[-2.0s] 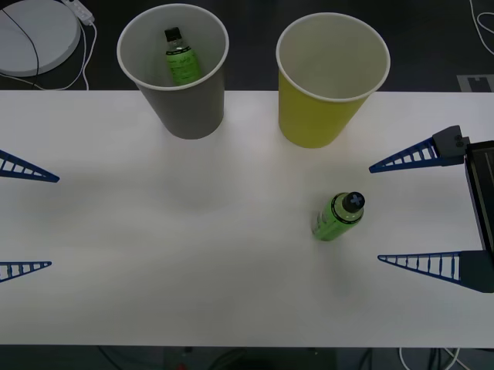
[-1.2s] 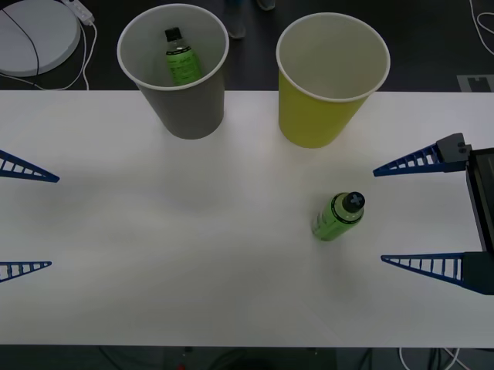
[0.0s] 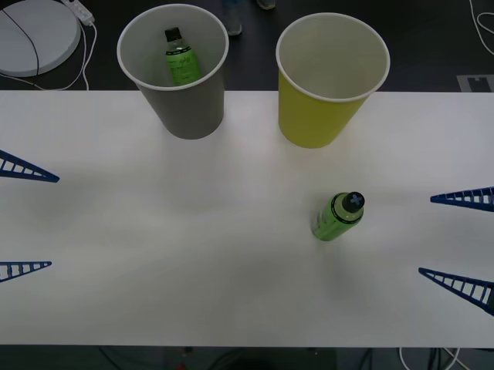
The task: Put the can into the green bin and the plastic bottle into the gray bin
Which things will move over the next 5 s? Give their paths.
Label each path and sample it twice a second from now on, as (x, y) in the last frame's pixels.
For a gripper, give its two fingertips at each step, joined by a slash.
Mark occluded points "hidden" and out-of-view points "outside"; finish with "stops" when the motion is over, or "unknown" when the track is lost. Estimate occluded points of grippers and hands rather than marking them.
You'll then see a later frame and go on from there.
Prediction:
robot's right gripper: (423, 269)/(432, 202) (424, 263)/(445, 209) (417, 267)/(443, 218) (408, 268)/(436, 222) (388, 267)/(415, 221) (371, 256)/(398, 212) (352, 250)/(378, 206) (338, 241)/(364, 198) (327, 235)/(354, 194) (317, 231)/(345, 190) (311, 229)/(339, 188)

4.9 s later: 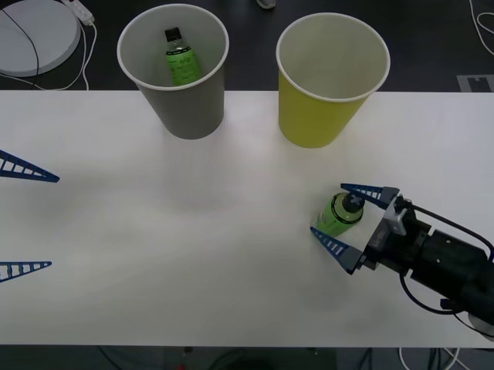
green plastic bottle with black cap: (337, 217) (337, 217) (339, 219) (340, 219) (344, 216) (351, 211) (355, 208) (350, 204) (341, 199) (338, 194) (331, 184)
robot's right gripper: (312, 229)/(340, 189) (311, 229)/(339, 188) (321, 214)/(329, 203) (321, 214)/(328, 205) (323, 212)/(329, 202) (331, 202)/(338, 191) (334, 198)/(343, 188) (327, 191)/(338, 181) (316, 185)/(328, 175) (313, 179)/(325, 171) (315, 171)/(328, 165)

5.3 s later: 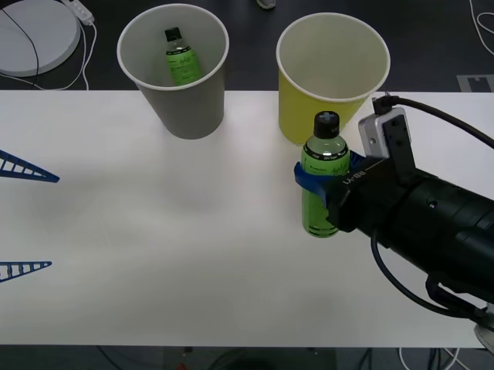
green plastic bottle with black cap: (324, 177) (302, 157) (288, 144) (269, 130) (253, 110) (237, 89) (220, 66) (205, 44) (194, 32) (183, 21) (171, 8)
robot's right gripper: (301, 161)/(314, 155) (276, 144)/(289, 135) (264, 132)/(276, 122) (241, 122)/(254, 111) (228, 99)/(241, 90) (211, 79)/(225, 71) (193, 48)/(207, 42) (181, 28)/(196, 23) (172, 17)/(187, 13) (163, 4)/(178, 2) outside

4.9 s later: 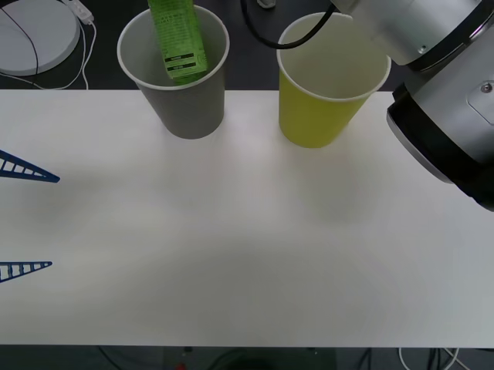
green plastic bottle with black cap: (171, 8) (168, 3) (160, 3) (161, 26) (164, 58) (167, 79) stops
robot's right gripper: outside outside outside outside outside outside outside (104, 14)/outside (124, 25)/(187, 9) (150, 36)/(210, 18) (135, 61)/(196, 38)

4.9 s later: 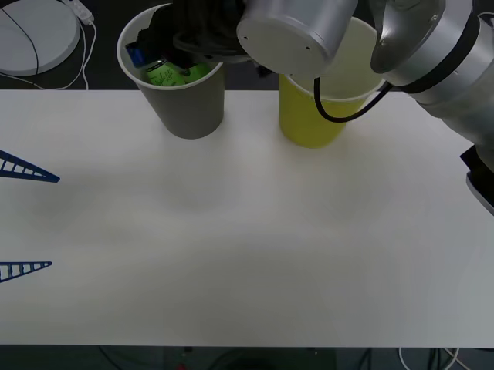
robot's right gripper: (138, 58)/(198, 35) (139, 73)/(200, 48) (154, 74)/(214, 52) (179, 81)/(233, 58) (205, 105)/(248, 76) (235, 136)/(264, 101) (270, 160)/(284, 117) (322, 182)/(317, 128) (358, 205)/(347, 141) (389, 236)/(373, 159) (433, 259)/(406, 173)

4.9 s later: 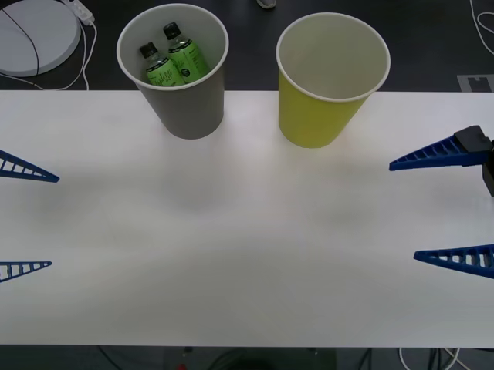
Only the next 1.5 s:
robot's right gripper: (422, 253)/(397, 170) (445, 272)/(421, 179) (438, 266)/(421, 174) (440, 267)/(425, 174)

